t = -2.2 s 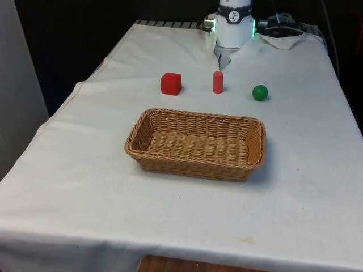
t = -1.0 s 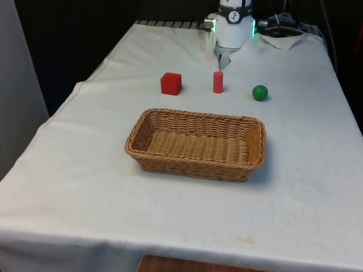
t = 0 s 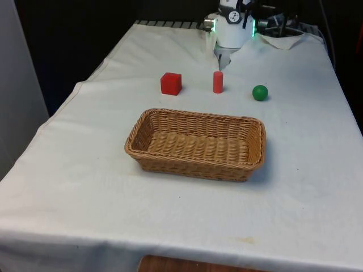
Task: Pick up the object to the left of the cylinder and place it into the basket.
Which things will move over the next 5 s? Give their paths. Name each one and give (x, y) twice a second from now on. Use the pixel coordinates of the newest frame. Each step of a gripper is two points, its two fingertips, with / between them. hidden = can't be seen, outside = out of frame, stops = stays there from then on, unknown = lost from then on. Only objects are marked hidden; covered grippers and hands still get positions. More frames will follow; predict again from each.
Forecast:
black two-finger gripper: (244, 27)/(281, 34) (247, 33)/(284, 39) (249, 40)/(285, 46) (250, 50)/(285, 55) (250, 60)/(285, 64) (250, 68)/(285, 72) (250, 73)/(284, 77) (250, 77)/(284, 81) (249, 79)/(284, 83) (248, 81)/(282, 85) (245, 86)/(278, 90)

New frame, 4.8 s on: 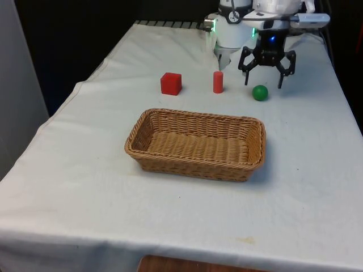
green ball: (260, 93) (260, 93) (260, 93) (259, 93) (258, 86) (257, 75) (255, 73) (251, 77) (247, 80) (240, 89) (225, 100)
black two-finger gripper: (246, 84)/(280, 87) (242, 90)/(275, 93) (243, 91)/(275, 94) (247, 93)/(269, 96) (249, 88)/(267, 90) (247, 77)/(266, 80) (244, 75)/(264, 78) (241, 79)/(262, 82) (235, 83)/(258, 86) (228, 92)/(251, 95) (213, 102)/(235, 106)

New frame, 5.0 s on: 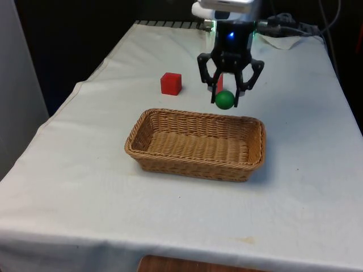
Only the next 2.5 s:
green ball: (225, 100) (202, 117) (197, 128) (197, 137) (194, 143) (196, 144)
black two-finger gripper: (213, 102)/(235, 106) (190, 119)/(213, 124) (186, 129)/(208, 135) (184, 136)/(209, 142) (177, 133)/(215, 142) (175, 130)/(215, 139)

